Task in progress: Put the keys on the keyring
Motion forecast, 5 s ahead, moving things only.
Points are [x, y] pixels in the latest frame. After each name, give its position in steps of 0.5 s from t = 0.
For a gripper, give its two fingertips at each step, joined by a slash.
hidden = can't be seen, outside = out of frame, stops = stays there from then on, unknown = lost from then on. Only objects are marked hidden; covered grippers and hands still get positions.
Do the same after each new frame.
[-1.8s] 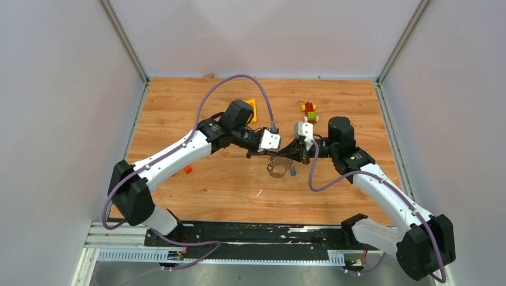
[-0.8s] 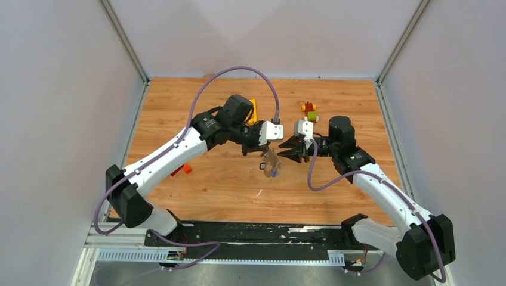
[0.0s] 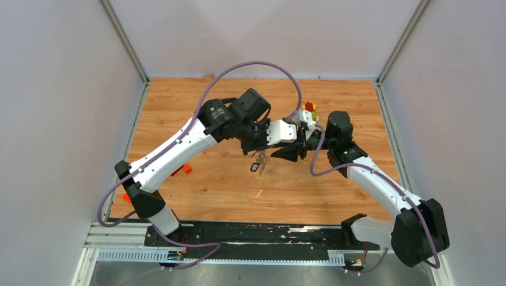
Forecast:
large metal keyring with tagged keys: [262, 162] [262, 166] [263, 167] [263, 167] [264, 168] [266, 168] [268, 166] [270, 170] [272, 173] [274, 174] [279, 174]
left gripper: [263, 152]/[264, 151] [263, 154]/[264, 154] [263, 156]/[264, 155] [263, 156]/[264, 155] [263, 156]/[265, 155] [263, 156]/[265, 154] [263, 155]/[265, 151] [264, 157]/[266, 153] [269, 161]/[271, 159] stops
right gripper: [274, 146]/[270, 156] [270, 147]/[268, 156] [268, 149]/[266, 156] [267, 152]/[266, 156] [266, 153]/[266, 156] [267, 152]/[267, 154] [269, 152]/[269, 154] [272, 157]/[272, 159] [276, 159]/[276, 161] stops

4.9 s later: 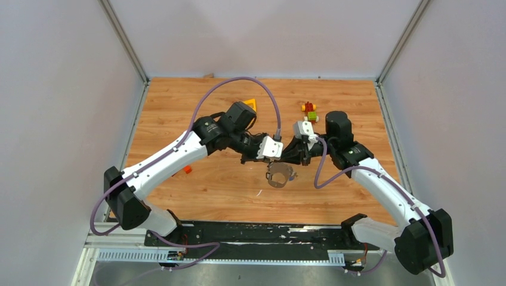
large metal keyring with tagged keys: [279, 174] [281, 173] [285, 172] [282, 169] [278, 166] [274, 164] [276, 164] [282, 164] [287, 165] stops
left gripper: [272, 163]/[274, 161] [272, 160]/[274, 159] [273, 159]/[274, 157] [272, 159]/[273, 157] [271, 160]/[272, 158] [270, 161]/[271, 159] [267, 164]/[268, 162] [257, 172]/[258, 170] [247, 175]/[252, 174] [256, 167]/[262, 159] [275, 162]/[276, 149]
right gripper: [278, 159]/[278, 161] [277, 157]/[277, 160] [277, 157]/[277, 159] [276, 155]/[276, 157] [276, 152]/[276, 154] [276, 150]/[276, 152] [279, 149]/[279, 151] [285, 148]/[285, 150] [290, 149]/[290, 151] [290, 152]/[290, 155] [286, 152]/[286, 154]

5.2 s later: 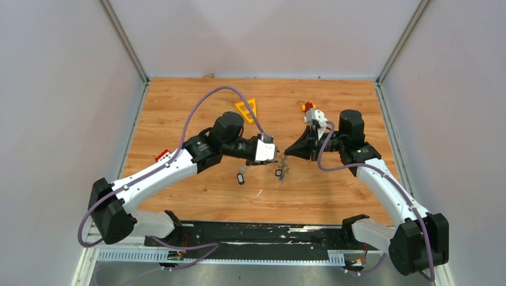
large metal keyring with tagged keys: [282, 167] [281, 166] [284, 167] [283, 170] [274, 167] [271, 173] [274, 173] [273, 172] [272, 170] [274, 171] [279, 177]
left gripper: [278, 162]/[279, 152] [279, 163]/[281, 156] [282, 160]/[282, 156] [282, 160]/[283, 156] [277, 157]/[278, 155] [276, 157]/[277, 156] [275, 159]/[276, 157] [274, 159]/[274, 157] [271, 157]/[271, 156] [271, 159]/[271, 157] [275, 164]/[275, 162]
right gripper: [285, 152]/[285, 154] [284, 152]/[284, 154] [284, 152]/[284, 154] [284, 152]/[284, 154] [286, 145]/[285, 155] [280, 150]/[278, 161] [278, 155]/[277, 160] [278, 155]/[278, 159] [280, 153]/[279, 157] [280, 154]/[280, 159] [279, 160]/[279, 164]

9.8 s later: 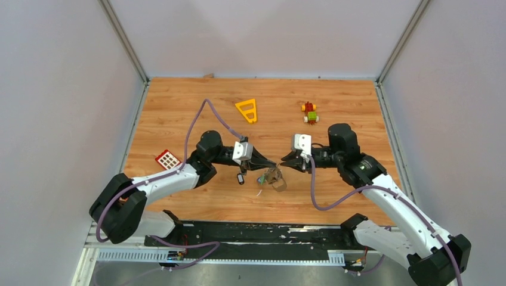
large metal keyring with tagged keys: [274, 179] [275, 173] [274, 165] [273, 163] [271, 162] [271, 160] [273, 159] [274, 158] [274, 159] [271, 161] [270, 164]
left gripper: [277, 166]/[277, 164] [277, 159]/[277, 156] [277, 151]/[277, 149] [276, 150]/[276, 148] [276, 149]/[276, 147] [275, 147]/[275, 145] [273, 144]/[273, 142] [272, 141]/[272, 139] [272, 142]/[272, 140] [272, 146]/[272, 143] [272, 150]/[272, 148]
right gripper: [281, 159]/[280, 164] [281, 161]/[281, 165] [280, 158]/[280, 164] [279, 157]/[279, 161] [278, 155]/[278, 159] [276, 154]/[277, 157] [274, 153]/[275, 156] [272, 151]/[273, 154] [275, 147]/[274, 152] [279, 147]/[277, 154] [279, 150]/[278, 157]

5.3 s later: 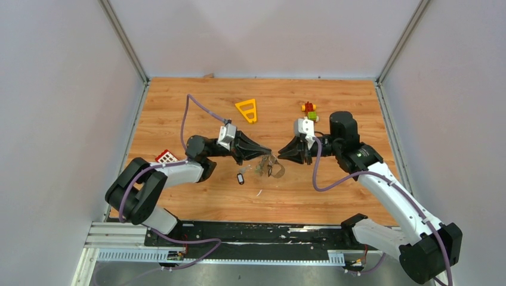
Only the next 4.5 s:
left gripper: [272, 152]/[272, 150] [272, 154]/[272, 152] [272, 155]/[272, 152] [272, 155]/[272, 151] [272, 155]/[273, 150] [273, 156]/[273, 148] [271, 158]/[272, 149] stops

